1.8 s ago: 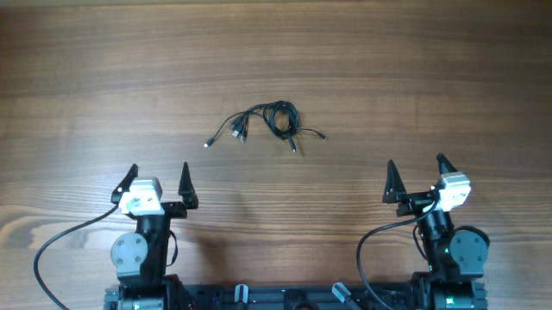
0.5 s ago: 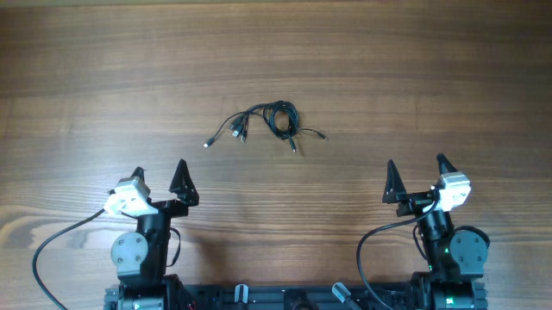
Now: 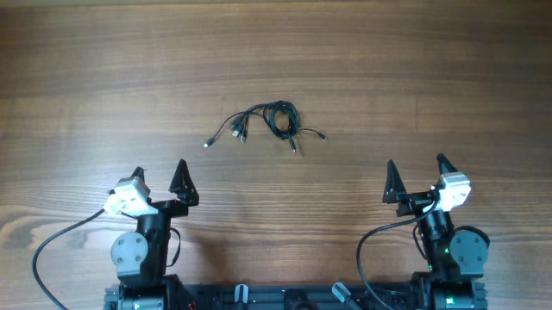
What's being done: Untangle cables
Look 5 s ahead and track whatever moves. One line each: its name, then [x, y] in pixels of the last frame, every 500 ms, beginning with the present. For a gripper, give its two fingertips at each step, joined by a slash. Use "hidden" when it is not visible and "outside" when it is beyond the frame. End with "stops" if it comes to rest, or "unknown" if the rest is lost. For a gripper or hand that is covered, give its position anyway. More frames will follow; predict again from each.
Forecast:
robot's left gripper: [142, 168]/[181, 161] [142, 168]/[181, 161] [145, 166]/[185, 161] [141, 170]/[183, 159] [158, 136]/[195, 119] [177, 130]/[178, 129] [183, 153]/[189, 149] [187, 162]/[191, 159] [174, 169]/[205, 151] [190, 166]/[191, 165] [176, 169]/[200, 153]

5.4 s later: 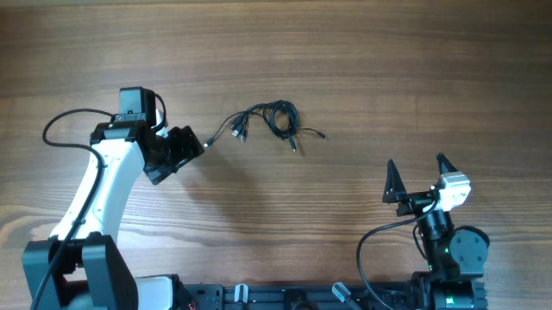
robot's left gripper: [174, 169]/[202, 150] [190, 177]/[194, 174] [185, 178]/[199, 168] [183, 180]/[200, 167] [182, 178]/[201, 164] [181, 177]/[201, 163] [189, 171]/[189, 171] [177, 165]/[191, 155] [171, 157]/[197, 139] [175, 164]/[206, 144] [226, 150]/[237, 146]

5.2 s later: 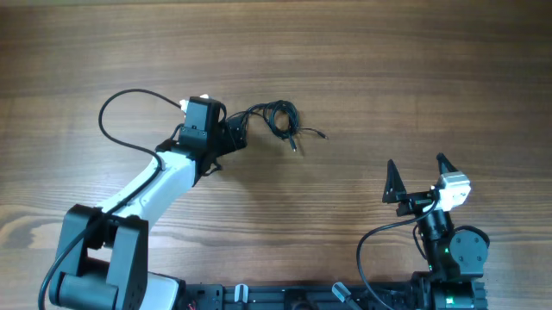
robot's left gripper: [206, 142]/[240, 131] [221, 132]/[227, 130] [227, 146]/[227, 146] [241, 184]/[266, 172] [200, 138]/[238, 125] [189, 134]/[227, 121] stops
robot's right gripper: [392, 161]/[437, 154] [392, 161]/[437, 154] [392, 161]/[437, 154] [392, 161]/[437, 154] [392, 161]/[437, 154] [392, 161]/[437, 154] [392, 161]/[437, 154] [392, 161]/[437, 154] [392, 161]/[437, 154] [374, 173]/[417, 149] [374, 116]/[415, 98]

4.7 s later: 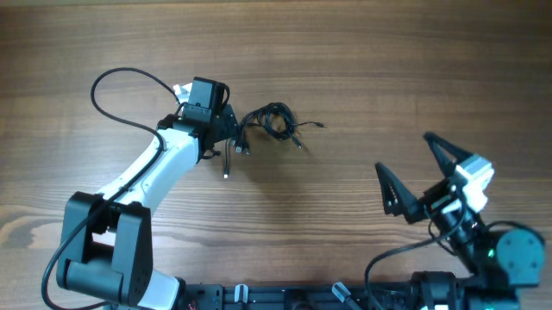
robot's right gripper: [380, 161]/[425, 132] [366, 101]/[402, 96] [356, 105]/[383, 115] [331, 114]/[357, 121] [342, 128]/[343, 129] [341, 129]/[344, 130] [341, 124]/[349, 126] [345, 130]/[345, 130] [320, 113]/[354, 116] [331, 124]/[343, 125] [334, 132]/[344, 133]

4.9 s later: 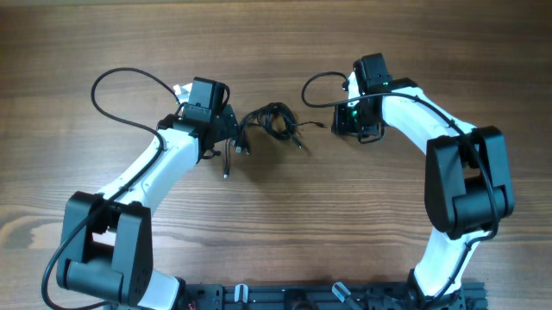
black cable bundle: [268, 127] [268, 127] [268, 127] [268, 127] [268, 127] [268, 127] [268, 127] [268, 127] [268, 127] [262, 124] [252, 118]
robot's left gripper: [189, 134]/[227, 121] [189, 134]/[227, 121] [189, 134]/[227, 121] [189, 134]/[227, 121] [189, 134]/[227, 121] [189, 134]/[227, 121] [189, 134]/[227, 121] [189, 134]/[227, 121] [196, 121]/[232, 108] [266, 135]/[273, 132] [250, 119]/[251, 119]
robot's right gripper: [333, 130]/[344, 131] [334, 134]/[344, 135] [328, 114]/[363, 118] [332, 116]/[369, 120] [331, 119]/[367, 123] [329, 109]/[364, 112] [329, 109]/[364, 112] [329, 109]/[364, 112] [320, 99]/[351, 111] [327, 114]/[343, 120] [290, 113]/[294, 113]

